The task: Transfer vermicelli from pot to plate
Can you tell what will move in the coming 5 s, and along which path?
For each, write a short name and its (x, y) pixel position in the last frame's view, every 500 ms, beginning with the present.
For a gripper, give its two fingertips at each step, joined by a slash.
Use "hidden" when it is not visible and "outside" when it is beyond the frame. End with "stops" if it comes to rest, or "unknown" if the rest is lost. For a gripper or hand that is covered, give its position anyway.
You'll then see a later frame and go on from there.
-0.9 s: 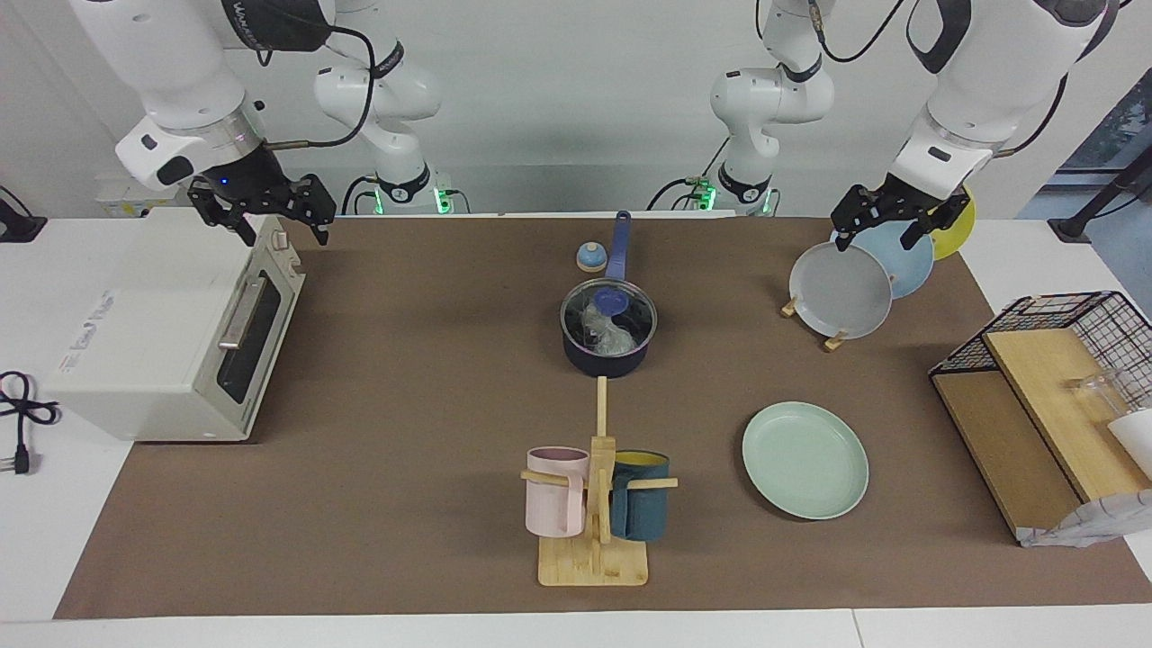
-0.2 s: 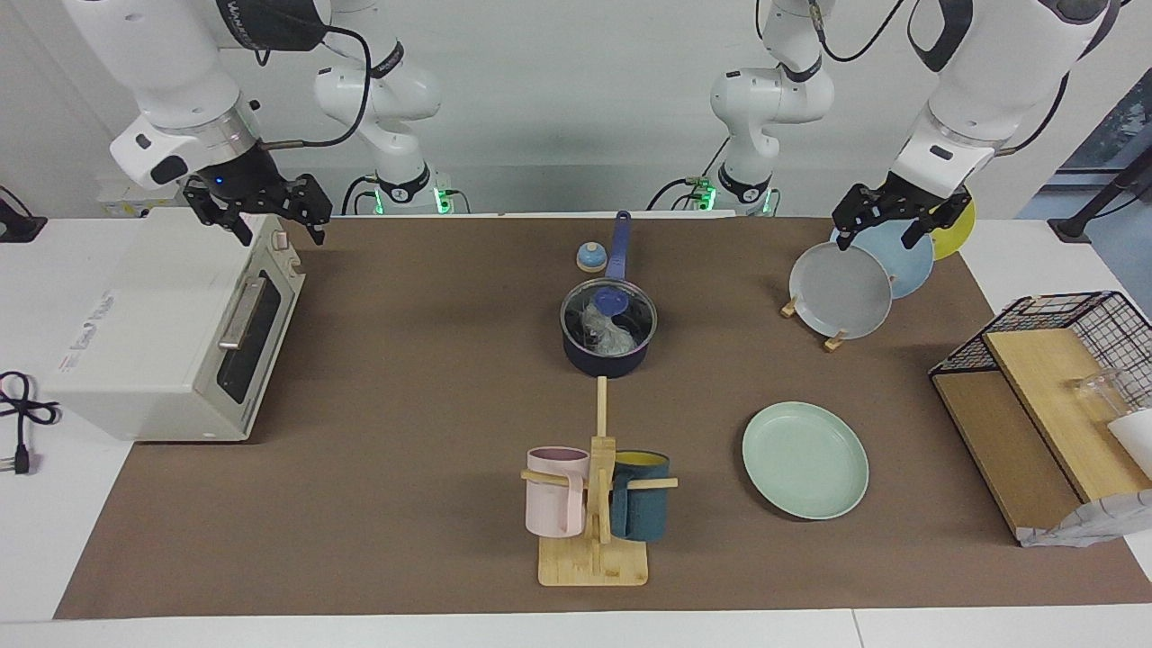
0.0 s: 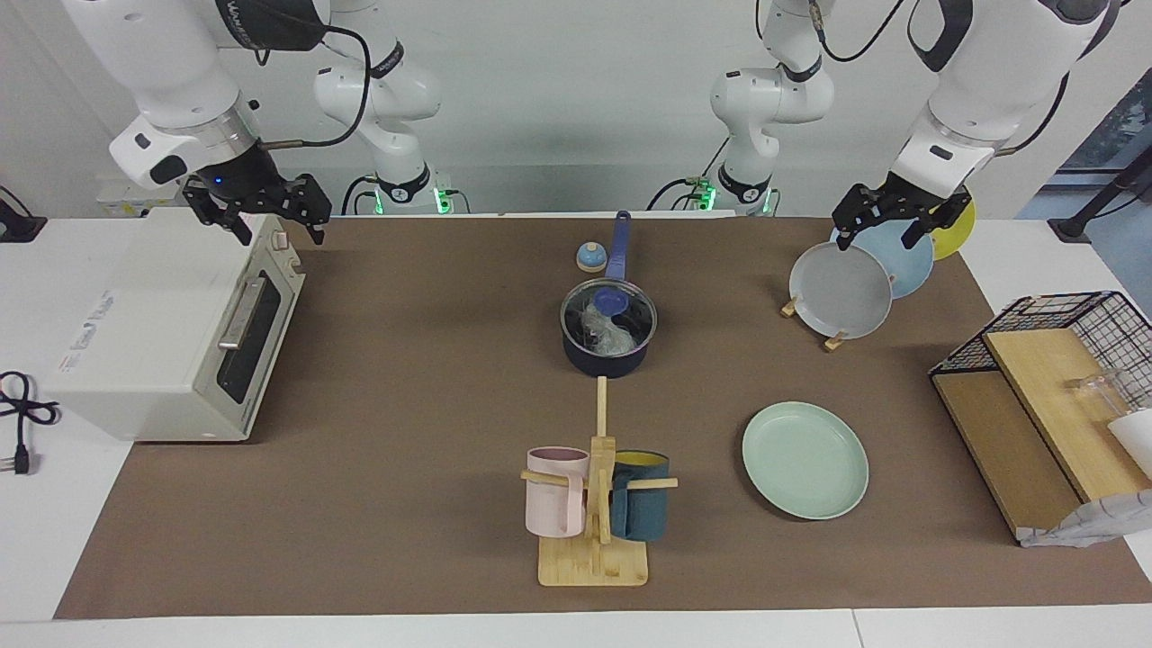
glass lid with blue knob: (608, 317) (608, 317) (608, 317) (608, 317) (608, 317) (608, 317) (608, 317) (608, 317) (593, 320) (478, 369) (388, 392)
robot's left gripper: (846, 245)/(907, 243) (846, 245)/(907, 243) (846, 245)/(906, 243) (846, 245)/(907, 243) (849, 248)/(897, 246) (872, 251)/(873, 251) (868, 253)/(896, 251) (856, 249)/(916, 245) (868, 254)/(893, 252) (876, 254)/(876, 254) (763, 261)/(808, 260)
robot's right gripper: (252, 241)/(319, 240) (297, 241)/(363, 234) (440, 237)/(502, 231) (583, 268)/(638, 265) (594, 306)/(645, 303) (586, 310)/(636, 307) (586, 308)/(629, 305) (591, 308)/(625, 306) (582, 305)/(618, 301) (457, 363)/(496, 354) (358, 391)/(395, 379)

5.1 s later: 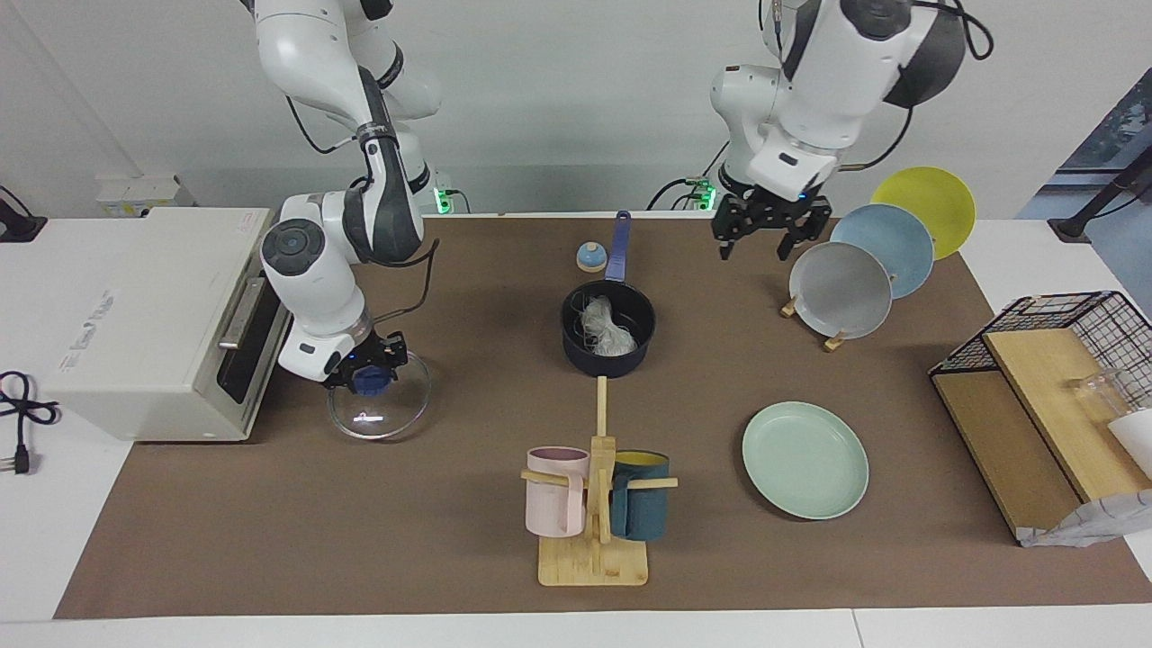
white vermicelli bundle: (607, 329) (607, 329) (607, 329) (607, 330) (608, 333) (620, 332) (677, 316) (765, 353) (816, 427) (807, 460) (805, 461)
robot's left gripper: (736, 259)/(786, 259) (603, 271)/(654, 270) (577, 313)/(624, 308) (576, 324)/(621, 320) (584, 328)/(614, 326) (604, 323)/(611, 323) (671, 281)/(680, 279) (802, 331)/(811, 330) (809, 423)/(818, 422) (803, 438)/(811, 438) (798, 423)/(841, 423)
robot's right gripper: (357, 390)/(394, 378) (357, 383)/(392, 372) (347, 383)/(393, 369) (316, 331)/(374, 321) (293, 280)/(356, 272) (296, 272)/(359, 264) (293, 260)/(357, 254) (277, 246)/(341, 242) (258, 239)/(324, 236) stops

